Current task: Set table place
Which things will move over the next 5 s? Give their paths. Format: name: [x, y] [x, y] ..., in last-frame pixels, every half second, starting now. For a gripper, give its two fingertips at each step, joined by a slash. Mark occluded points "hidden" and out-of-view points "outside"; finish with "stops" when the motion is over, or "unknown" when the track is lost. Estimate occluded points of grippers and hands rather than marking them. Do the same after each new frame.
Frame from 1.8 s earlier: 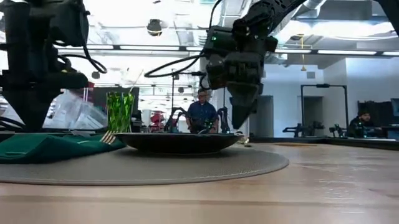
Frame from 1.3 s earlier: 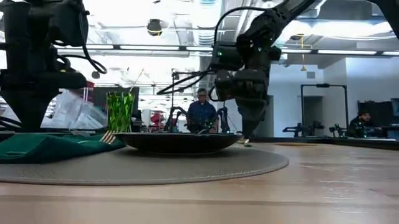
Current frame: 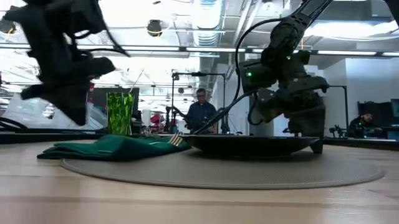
round gray placemat: [223, 164] [256, 161] [222, 166] [224, 166] [226, 166] [226, 166] [226, 166] [226, 166] [226, 166] [224, 166] [168, 167]
dark green floral plate: [250, 144] [257, 144] [244, 144] [244, 144] [244, 144] [244, 144] [243, 144] [243, 144] [243, 144] [242, 144] [208, 143]
green cloth napkin: [115, 148] [147, 152] [105, 151] [103, 152] [105, 152] [105, 152] [104, 152] [104, 152] [104, 152] [101, 152] [62, 152]
gold fork: [159, 142] [175, 146] [148, 145] [148, 145] [150, 145] [150, 145] [149, 145] [149, 145] [149, 145] [147, 145] [108, 144]
left gripper: [84, 126]/[80, 123] [108, 149]/[104, 145] [107, 141]/[102, 138] [106, 139]/[101, 136] [115, 118]/[111, 115] [125, 91]/[123, 90] [111, 110]/[105, 106] [125, 121]/[115, 116] [120, 131]/[112, 126] [116, 143]/[107, 137] [77, 145]/[71, 141]
right gripper: [315, 154]/[320, 154] [299, 151]/[304, 151] [300, 153]/[305, 153] [284, 126]/[287, 126] [280, 130]/[283, 130] [279, 142]/[283, 142] [278, 146]/[282, 146] stops

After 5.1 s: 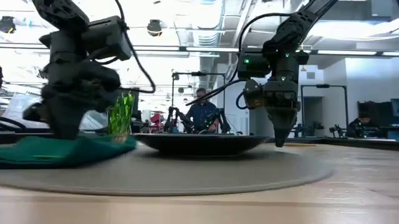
round gray placemat: [155, 167] [162, 167] [169, 167] [174, 167] [177, 167] [181, 167] [185, 166] [189, 166] [192, 166] [194, 166] [196, 165]
dark green floral plate: [200, 143] [207, 143] [213, 144] [217, 144] [220, 144] [223, 144] [224, 144] [225, 144] stops
green cloth napkin: [53, 152] [59, 152] [64, 152] [69, 151] [73, 150] [72, 150] [60, 149] [49, 149] [44, 148] stops
gold fork: [99, 144] [104, 144] [110, 144] [116, 144] [121, 143] [118, 143] [102, 142] [86, 141] [78, 141] stops
left gripper: [67, 146]/[62, 141] [75, 146]/[69, 141] [82, 146]/[77, 141] [92, 145]/[87, 141] [104, 145]/[98, 140] [102, 144]/[96, 139] [82, 143]/[77, 139] [62, 142]/[58, 139] [53, 142]/[49, 139] [61, 142]/[57, 138] [104, 106]/[100, 103]
right gripper: [277, 147]/[281, 147] [275, 144]/[278, 143] [272, 141]/[276, 139] [273, 144]/[272, 139] [275, 148]/[269, 140] [277, 151]/[268, 140] stops

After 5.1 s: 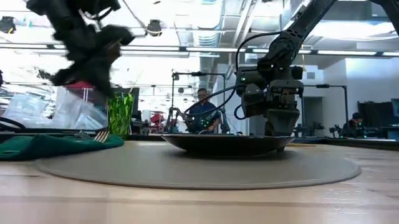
round gray placemat: [198, 164] [229, 163] [232, 163] [236, 162] [227, 164] [226, 164] [226, 164] [226, 164] [226, 164] [225, 165] [223, 167]
dark green floral plate: [228, 144] [246, 144] [247, 144] [248, 144] [244, 144] [243, 144] [243, 144] [243, 144] [243, 144] [242, 144] [249, 140]
left gripper: [113, 98]/[108, 96] [157, 104]/[99, 103] [160, 105]/[100, 105] [163, 106]/[102, 106] [166, 103]/[105, 105] [154, 121]/[121, 117] [153, 135]/[141, 128] [159, 138]/[152, 132] [160, 138]/[154, 132] [163, 138]/[156, 132] [167, 136]/[161, 131]
right gripper: [280, 151]/[270, 142] [298, 151]/[286, 142] [287, 145]/[284, 143] [277, 139]/[282, 144] [276, 138]/[286, 142] [275, 137]/[285, 141] [274, 136]/[284, 141] [276, 135]/[285, 141] [271, 136]/[277, 139] [270, 140]/[270, 141] [271, 139]/[266, 141]

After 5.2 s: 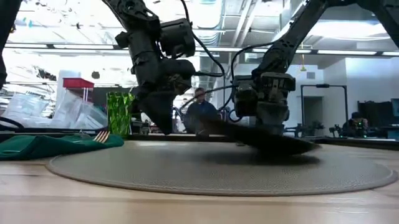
round gray placemat: [223, 167] [242, 169] [252, 171] [259, 172] [265, 174] stops
dark green floral plate: [254, 137] [261, 133] [251, 132] [236, 132] [223, 132] [217, 134] [211, 135] [212, 141] [212, 145] stops
left gripper: [169, 135]/[163, 131] [175, 116]/[171, 113] [163, 102]/[159, 99] [146, 88]/[143, 86] [133, 77]/[130, 75] [134, 77]/[131, 75] [135, 77]/[132, 75] [134, 77]/[131, 75] [135, 77]/[132, 76] [141, 88]/[137, 86] [152, 94]/[149, 92]
right gripper: [271, 138]/[266, 140] [268, 128]/[265, 131] [252, 123]/[251, 126] [234, 119]/[235, 122] [220, 116]/[221, 119] [218, 117]/[219, 120] [217, 118]/[216, 122] [210, 127]/[212, 127] [225, 136]/[228, 135] [242, 140]/[245, 140] [243, 145]/[246, 145]

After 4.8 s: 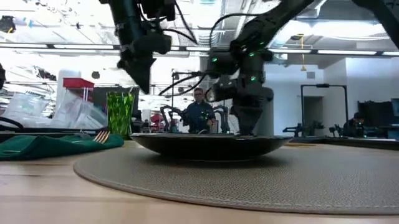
round gray placemat: [265, 175] [264, 170] [263, 164] stops
gold knife: [284, 144] [284, 144] [284, 144] [284, 144] [284, 144] [284, 144] [287, 144] [292, 142] [308, 136] [332, 147] [330, 147]
left gripper: [148, 94]/[145, 92] [158, 94]/[155, 93] [168, 95]/[164, 93] [172, 96]/[168, 94] [171, 100]/[167, 98] [160, 106]/[157, 105] [155, 109]/[152, 107] [152, 111]/[149, 109] [153, 111]/[150, 110] stops
right gripper: [244, 146]/[247, 146] [241, 145]/[245, 144] [238, 144]/[242, 143] [225, 119]/[228, 118] [256, 122]/[259, 121] [278, 140]/[284, 138] [282, 144]/[287, 143] [286, 142]/[290, 142] [296, 128]/[300, 128] [307, 120]/[311, 119] [333, 134]/[337, 133]

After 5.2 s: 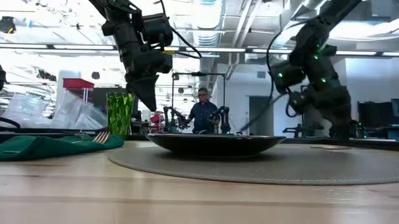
left gripper: [155, 112]/[152, 111] [155, 112]/[152, 111] [155, 112]/[152, 111] [149, 113]/[146, 112] [130, 117]/[127, 115] [136, 118]/[133, 116] [136, 118]/[133, 116] [136, 118]/[133, 116] [133, 120]/[129, 118] [124, 125]/[121, 123] [123, 127]/[120, 125]
right gripper: [341, 143]/[347, 142] [333, 141]/[342, 142] [335, 146]/[342, 147] [334, 148]/[340, 149] [324, 145]/[329, 145] [307, 142]/[318, 142] [304, 142]/[312, 142] [300, 142]/[306, 141] [308, 141]/[312, 140] [332, 138]/[336, 137] [342, 135]/[346, 134]

